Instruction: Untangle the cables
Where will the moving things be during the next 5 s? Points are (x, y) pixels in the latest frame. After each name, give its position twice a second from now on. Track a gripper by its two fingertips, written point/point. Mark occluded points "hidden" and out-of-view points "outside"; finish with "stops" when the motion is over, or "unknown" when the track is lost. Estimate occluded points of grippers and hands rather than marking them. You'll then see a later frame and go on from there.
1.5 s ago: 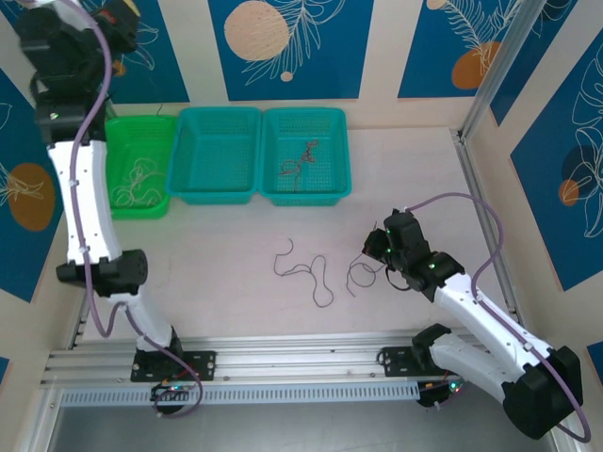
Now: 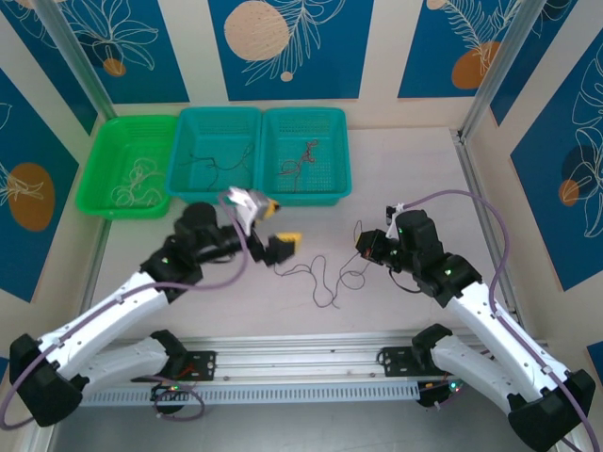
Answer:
thin black cable: (351, 268) (338, 251) (324, 233) (311, 216) (240, 188) (210, 172) (216, 170) stops
thin black cable: (305, 272) (305, 272) (305, 272) (305, 272) (305, 272) (305, 272) (305, 272) (305, 272) (307, 271) (277, 234) (242, 173)
robot's left gripper: (279, 206)/(300, 233) (332, 249)/(343, 264) (335, 246)/(335, 246) (282, 154)/(282, 154) (205, 98)/(205, 98) (193, 141)/(210, 135) (260, 209)/(273, 208) (302, 257)/(316, 262) (321, 263)/(321, 263) (282, 189)/(282, 189) (213, 90)/(213, 90)
robot's right gripper: (358, 240)/(358, 240) (349, 239)/(350, 239) (347, 238)/(354, 241) (365, 227)/(375, 230) (371, 235)/(381, 239) (374, 239)/(385, 244) (366, 243)/(378, 249) (363, 247)/(377, 252) (359, 256)/(374, 260) (335, 262)/(348, 261) (338, 258)/(353, 258)

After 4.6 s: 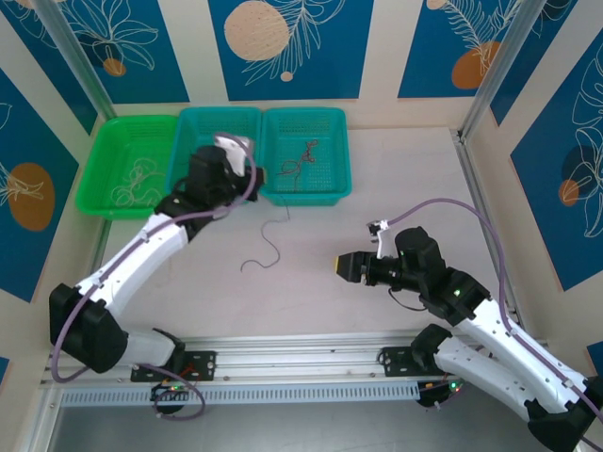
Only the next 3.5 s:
thin black cable: (269, 224) (235, 160) (228, 155) (222, 151) (216, 146) stops
robot's left gripper: (263, 171)/(263, 171) (209, 73)/(209, 73) (196, 21)/(196, 21) (211, 111)/(221, 110) (207, 111)/(233, 108) (209, 184)/(241, 188) (188, 223)/(223, 229) (180, 223)/(212, 226)
robot's right gripper: (335, 261)/(348, 260) (339, 257)/(353, 256) (336, 255)/(351, 254) (340, 254)/(355, 254) (356, 252)/(374, 254) (392, 232)/(426, 239) (398, 222)/(430, 229) (385, 210)/(416, 212)

